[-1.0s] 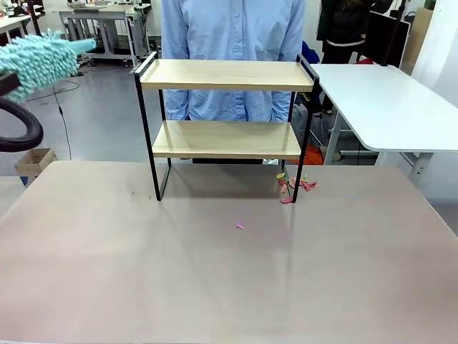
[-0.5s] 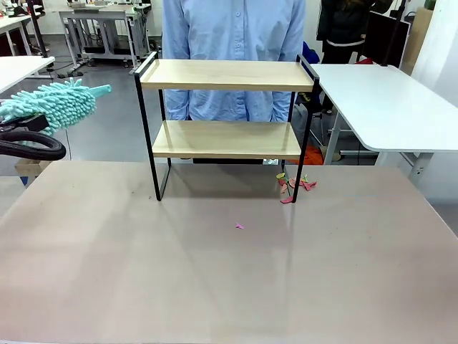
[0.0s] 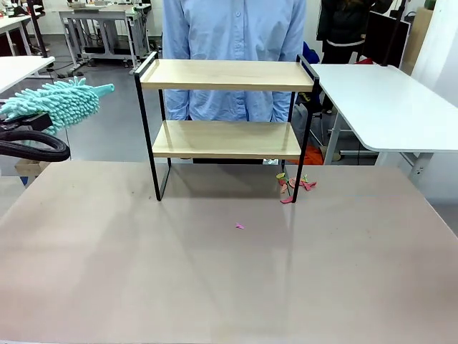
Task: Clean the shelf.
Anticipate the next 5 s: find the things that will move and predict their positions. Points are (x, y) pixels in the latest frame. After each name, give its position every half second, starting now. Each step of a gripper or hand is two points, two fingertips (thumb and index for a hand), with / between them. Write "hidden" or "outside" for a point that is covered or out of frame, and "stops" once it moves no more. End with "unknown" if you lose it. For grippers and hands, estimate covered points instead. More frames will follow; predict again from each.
turquoise microfiber duster: (55, 108) (56, 108) (57, 108) (56, 108) (56, 109) (56, 109) (57, 110) (58, 110) (61, 110) (57, 111) (106, 122)
human hand: outside outside (82, 76)/(100, 100) (87, 83)/(100, 99) (88, 82)/(101, 99) (88, 82)/(101, 98) (89, 82)/(102, 99) (91, 82)/(102, 99) (94, 84)/(105, 100) (92, 86)/(102, 101) (110, 96)/(119, 104)
robot's left gripper: (47, 112)/(41, 112) (46, 112)/(41, 112) (46, 112)/(41, 112) (50, 112)/(34, 112) (40, 99)/(16, 102) outside outside stops

